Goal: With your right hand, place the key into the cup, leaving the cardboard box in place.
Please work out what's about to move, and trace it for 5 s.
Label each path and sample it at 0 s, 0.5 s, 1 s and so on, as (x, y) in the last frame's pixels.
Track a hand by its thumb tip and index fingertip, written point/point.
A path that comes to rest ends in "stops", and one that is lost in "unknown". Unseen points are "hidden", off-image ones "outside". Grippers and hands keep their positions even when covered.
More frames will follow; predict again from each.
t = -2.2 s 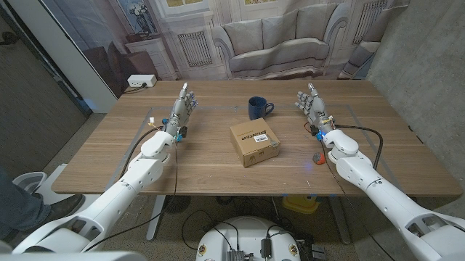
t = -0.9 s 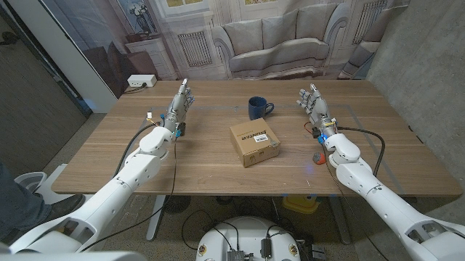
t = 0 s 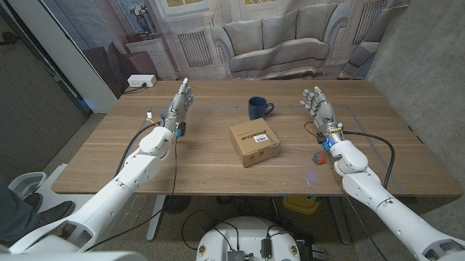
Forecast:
left robot hand: (187, 78)/(190, 88) (188, 75)/(192, 85) (189, 72)/(194, 81) (190, 70)/(195, 80) (189, 70)/(194, 80) (188, 70)/(194, 79) (188, 68)/(194, 77) (189, 66)/(193, 75) (190, 65)/(194, 74) stops
right robot hand: (316, 87)/(305, 91) (320, 88)/(308, 91) (322, 90)/(310, 92) (321, 95)/(310, 95) (319, 102)/(310, 99) (317, 107)/(311, 103) (315, 113)/(311, 105) (315, 121)/(313, 109) (314, 128)/(315, 114) (311, 134)/(313, 119) (307, 140)/(310, 125)

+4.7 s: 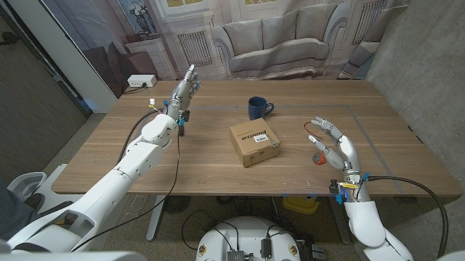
left robot hand: (193, 65)/(196, 73) (193, 67)/(197, 75) (193, 67)/(197, 75) (193, 67)/(196, 75) (191, 67)/(195, 75) (189, 66)/(194, 74) (188, 64)/(192, 72) (185, 64)/(190, 72) (184, 65)/(189, 73) stops
right robot hand: (310, 136)/(312, 121) (306, 143)/(308, 127) (302, 148)/(305, 133) (297, 149)/(298, 135) (293, 151)/(294, 138) (291, 152)/(290, 140) (288, 153)/(285, 141) (284, 152)/(280, 141) (280, 151)/(275, 141) (278, 149)/(273, 141) (276, 148)/(272, 140)

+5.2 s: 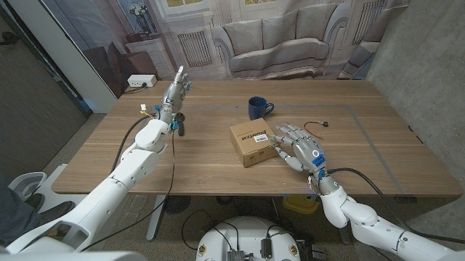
small metal key: (275, 145) (274, 145) (274, 145) (274, 144) (273, 142) (272, 137) (270, 129) (269, 122) (267, 116) (264, 108) (261, 103)
left robot hand: (182, 66)/(187, 75) (181, 67)/(186, 75) (181, 68)/(186, 76) (182, 68)/(187, 76) (181, 69)/(187, 77) (179, 69)/(185, 77) (175, 67)/(181, 75) (172, 66)/(179, 75) stops
right robot hand: (276, 147)/(272, 140) (275, 148)/(271, 140) (275, 147)/(271, 141) (275, 145)/(272, 141) (274, 142)/(271, 139) (273, 136)/(271, 134) (273, 128)/(270, 126) (271, 121)/(269, 119) (270, 114)/(267, 112) (267, 106)/(266, 104) (264, 102)/(262, 99)

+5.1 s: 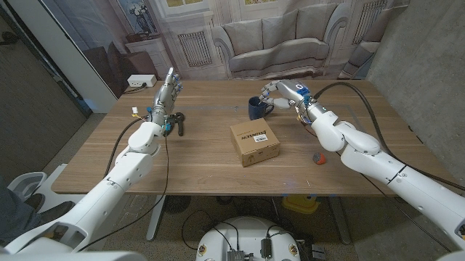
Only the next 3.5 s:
right robot hand: (264, 101)/(261, 98) (259, 95)/(256, 93) (258, 93)/(255, 91) (259, 93)/(256, 91) (261, 96)/(257, 95) (260, 100)/(257, 98) (259, 103)/(256, 100) (257, 103)/(254, 99)

